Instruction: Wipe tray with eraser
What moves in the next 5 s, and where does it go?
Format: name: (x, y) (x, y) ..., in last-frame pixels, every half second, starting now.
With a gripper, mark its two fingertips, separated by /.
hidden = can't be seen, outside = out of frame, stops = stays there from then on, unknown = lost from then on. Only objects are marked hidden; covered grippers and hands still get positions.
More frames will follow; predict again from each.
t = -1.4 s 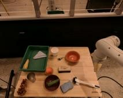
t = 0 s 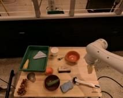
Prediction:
robot's right gripper: (89, 74)/(84, 60) (85, 74)/(80, 61) (81, 75)/(76, 62) (78, 75)/(73, 63) (76, 76)/(71, 64) (74, 76)/(69, 64) (73, 76)/(69, 65) (72, 76)/(68, 65) (72, 76)/(68, 65) (70, 75)/(66, 64) (67, 75)/(63, 64)

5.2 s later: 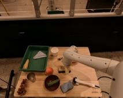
wooden eraser with black felt: (64, 70) (64, 69) (64, 68) (64, 67) (63, 67) (63, 66) (63, 65) (62, 64) (59, 64) (56, 63) (52, 62)
robot's right gripper: (66, 75)/(62, 64) (66, 75)/(61, 65) (65, 75)/(63, 68) (65, 71)/(64, 70) (65, 69)/(65, 69) (66, 68)/(66, 67) (63, 66)/(62, 65) (61, 65)/(60, 64) (58, 63)/(57, 63) (56, 62)/(55, 61) (53, 61)/(52, 60)

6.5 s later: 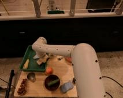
wooden eraser with black felt: (43, 60) (42, 61) (41, 61) (40, 61) (39, 62) (38, 63) (39, 61) (39, 62) (40, 63) (40, 65) (39, 62)
robot's right gripper: (42, 61)/(41, 61) (41, 62)/(41, 61) (41, 62)/(41, 61) (41, 62)/(40, 61) (38, 63)/(37, 62) (38, 64)/(37, 63) (39, 62)/(38, 61) (34, 61)/(34, 61) (34, 65)/(33, 65) (39, 66)/(38, 65) (40, 62)/(39, 61)

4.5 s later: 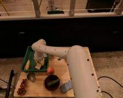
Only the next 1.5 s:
wooden eraser with black felt: (40, 65) (39, 62) (35, 61) (32, 63)
robot's right gripper: (39, 66)/(38, 65) (40, 62)/(39, 61) (34, 62)/(33, 61) (33, 65)/(33, 64)

